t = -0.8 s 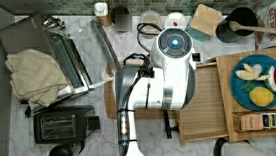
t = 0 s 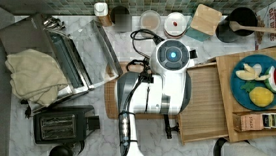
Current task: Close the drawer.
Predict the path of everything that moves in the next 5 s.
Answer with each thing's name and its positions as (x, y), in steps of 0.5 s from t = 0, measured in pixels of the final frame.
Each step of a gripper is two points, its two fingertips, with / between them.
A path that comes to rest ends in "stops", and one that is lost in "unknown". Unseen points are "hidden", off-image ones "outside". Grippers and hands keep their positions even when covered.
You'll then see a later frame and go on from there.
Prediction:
wooden drawer with black handle: (200, 103) (200, 103) (200, 103) (200, 103) (200, 103) (200, 103) (202, 103) (208, 102) (227, 100) (237, 98) (243, 97)
gripper: (160, 72)/(156, 70) (154, 79)/(150, 77) (146, 87)/(142, 87) (148, 98)/(144, 99) (150, 100)/(146, 100) (154, 108)/(151, 108) (162, 105)/(159, 105) (170, 103)/(167, 103) (189, 101)/(186, 101) (209, 97)/(205, 97) (208, 96)/(205, 97)

